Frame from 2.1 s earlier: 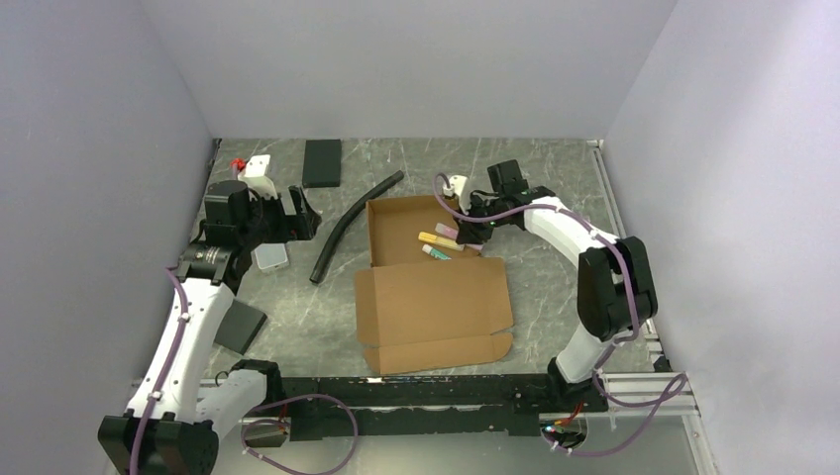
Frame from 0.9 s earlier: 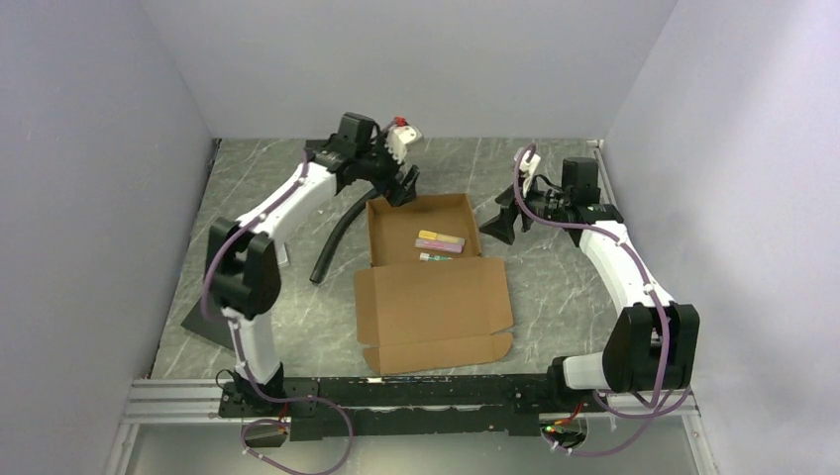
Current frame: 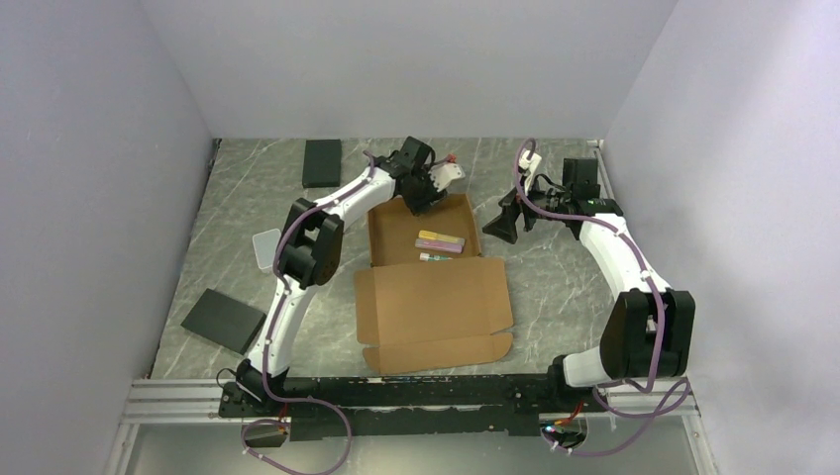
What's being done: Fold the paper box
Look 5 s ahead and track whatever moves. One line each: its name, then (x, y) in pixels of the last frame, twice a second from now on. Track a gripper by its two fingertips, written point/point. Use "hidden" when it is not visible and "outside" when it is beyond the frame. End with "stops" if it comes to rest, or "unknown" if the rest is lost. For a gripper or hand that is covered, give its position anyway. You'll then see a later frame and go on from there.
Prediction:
brown cardboard box: (430, 287) (442, 289) (448, 255) (443, 221) (439, 223) (440, 224) (440, 224) (445, 218) (456, 207) stops
yellow highlighter: (441, 237) (441, 237) (420, 223) (403, 224) (403, 236) (402, 235) (403, 236) (412, 239) (428, 243) (433, 244) (434, 246)
pink highlighter: (438, 245) (440, 247) (424, 230) (410, 221) (409, 230) (411, 231) (412, 231) (420, 232) (435, 235) (440, 238) (441, 239)
green and white glue stick: (436, 257) (440, 258) (433, 242) (420, 223) (420, 227) (421, 227) (421, 227) (429, 227) (443, 228) stops
robot's left gripper: (421, 200)/(427, 213) (416, 208)/(416, 208) (377, 204)/(377, 204) (359, 238)/(359, 238) (380, 268)/(383, 265) (378, 281)/(404, 259) (356, 274)/(392, 275) (354, 270)/(389, 275) (347, 228)/(377, 226) (362, 187)/(387, 185) (386, 157)/(406, 157)
robot's right gripper: (484, 228)/(499, 203) (484, 230)/(499, 205) (489, 225)/(506, 202) (488, 218)/(507, 199) (489, 205)/(509, 204) (511, 202)/(535, 217) (502, 210)/(517, 222) (512, 201)/(512, 201) (523, 171)/(523, 172) stops

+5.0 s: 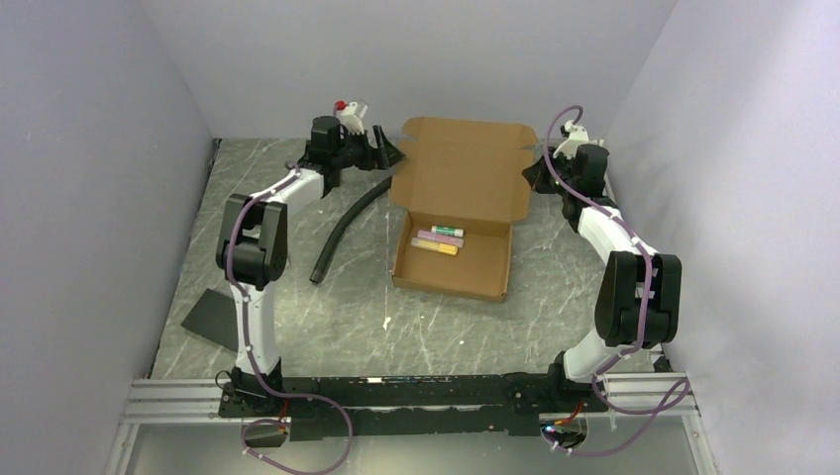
brown cardboard box: (461, 206) (455, 210) (453, 213) (454, 211) (452, 210) (450, 208) (450, 211) (452, 218) (452, 229) (452, 240) (454, 247)
pink highlighter: (441, 239) (437, 243) (437, 250) (434, 248) (429, 245) stops
robot's left gripper: (385, 157)/(405, 157) (399, 166)/(399, 166) (393, 179)/(393, 179) (397, 181)/(397, 181) (399, 164)/(399, 164) (398, 179)/(398, 179) (396, 190)/(396, 190) (398, 198)/(398, 198) (398, 209)/(398, 209) (399, 222)/(399, 222) (400, 230)/(400, 230)
robot's right gripper: (524, 171)/(525, 171) (517, 171)/(518, 171) (506, 170)/(507, 170) (508, 175)/(508, 175) (509, 161)/(509, 161) (504, 178)/(505, 178) (503, 186)/(505, 186) (503, 193)/(505, 193) (501, 206)/(504, 205) (495, 225)/(502, 222) (499, 246)/(510, 239)

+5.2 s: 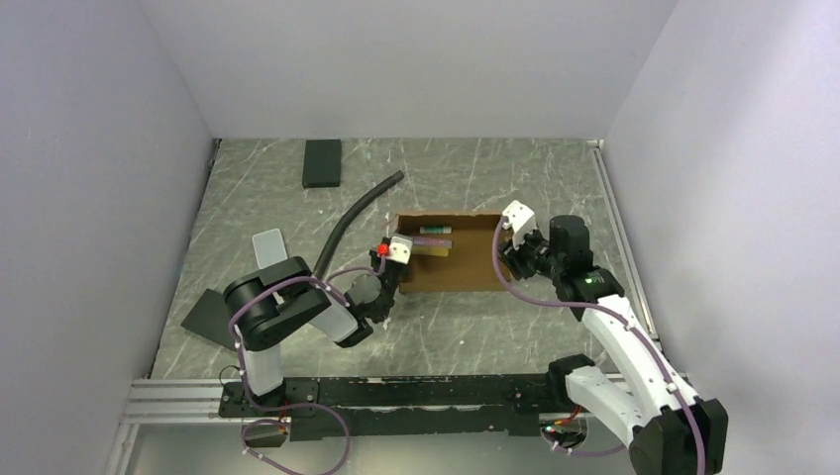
robot's left gripper: (401, 231)/(401, 231) (402, 234)/(402, 234) (402, 235)/(402, 235) (395, 243)/(404, 246) (358, 257)/(385, 271) (353, 262)/(382, 272) (370, 263)/(401, 263) (388, 260)/(418, 254) (397, 258)/(420, 253) (387, 259)/(410, 253) (383, 259)/(405, 252)
robot's right gripper: (500, 256)/(511, 245) (500, 295)/(502, 266) (476, 239)/(481, 205) (480, 231)/(481, 228) (486, 234)/(486, 233) (486, 284)/(485, 265) (481, 302)/(478, 272) (482, 303)/(482, 284) (489, 261)/(495, 248) (487, 265)/(493, 256) (501, 250)/(518, 242)

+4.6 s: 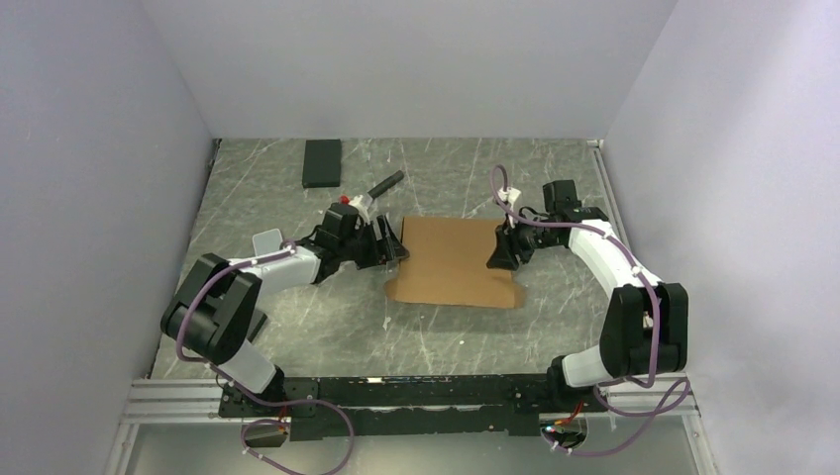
robot's left gripper: (385, 260)/(407, 254) (383, 260)/(406, 253) (405, 275)/(425, 268) (383, 263)/(399, 253) (398, 264)/(412, 259) (404, 272)/(411, 270) (397, 270)/(412, 264) (382, 277)/(402, 270) (393, 277)/(411, 267) (406, 274)/(420, 263) (412, 273)/(421, 264)
robot's right gripper: (488, 264)/(494, 254) (503, 247)/(522, 242) (495, 258)/(517, 261) (478, 262)/(497, 264) (493, 254)/(515, 259) (494, 257)/(517, 262) (500, 249)/(526, 246) (497, 252)/(518, 252) (509, 253)/(513, 256) (511, 253)/(514, 256) (517, 242)/(532, 243)

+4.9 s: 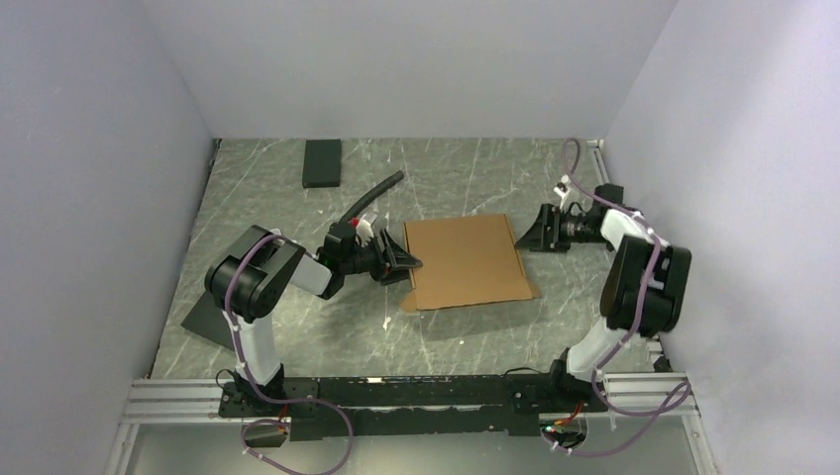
brown cardboard box: (467, 262) (462, 243) (440, 235) (401, 188) (430, 206) (454, 227) (462, 243) (461, 250) stops
robot's left gripper: (412, 274)/(421, 264) (410, 260)/(417, 245) (386, 244)/(398, 232) (355, 180)/(376, 182) (389, 184)/(407, 202) (451, 224)/(454, 242) (468, 268)/(465, 280) (470, 284)/(470, 306) (447, 311)/(462, 348) (409, 297)/(431, 325) (408, 303)/(419, 334)
robot's right gripper: (516, 244)/(530, 247) (502, 272)/(511, 231) (499, 249)/(509, 207) (507, 232)/(526, 201) (511, 229)/(530, 201) (527, 222)/(550, 200) (530, 221)/(554, 201) (530, 221)/(554, 202) (528, 224)/(550, 205) (495, 259)/(507, 233) (492, 296)/(496, 260)

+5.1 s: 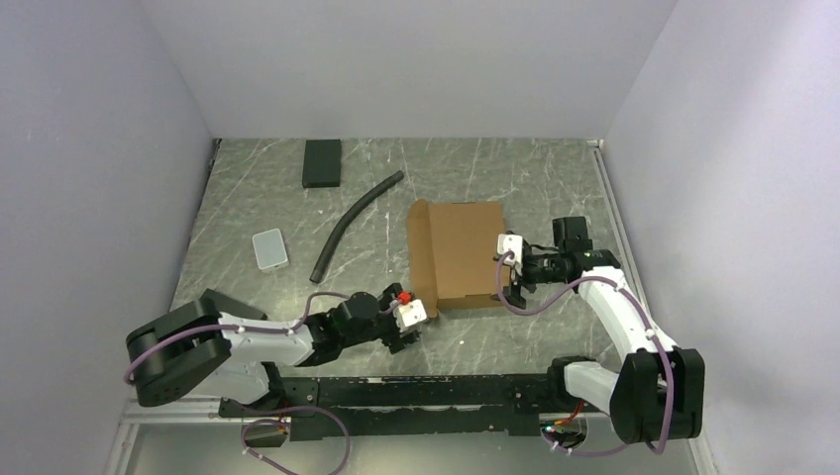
robot's left gripper: (410, 302)/(421, 331) (425, 304)/(428, 314) (426, 306)/(426, 306) (433, 302)/(433, 302) (435, 305)/(435, 305) (438, 306)/(438, 306) (439, 309)/(439, 309) (441, 309)/(441, 309) (447, 305)/(447, 305) (439, 289)/(449, 303) (376, 268)/(405, 268)
robot's right gripper: (491, 296)/(494, 259) (491, 296)/(493, 260) (489, 297)/(492, 264) (488, 296)/(491, 265) (493, 274)/(504, 246) (498, 261)/(518, 254) (497, 260)/(513, 258) (495, 259)/(510, 256) stops

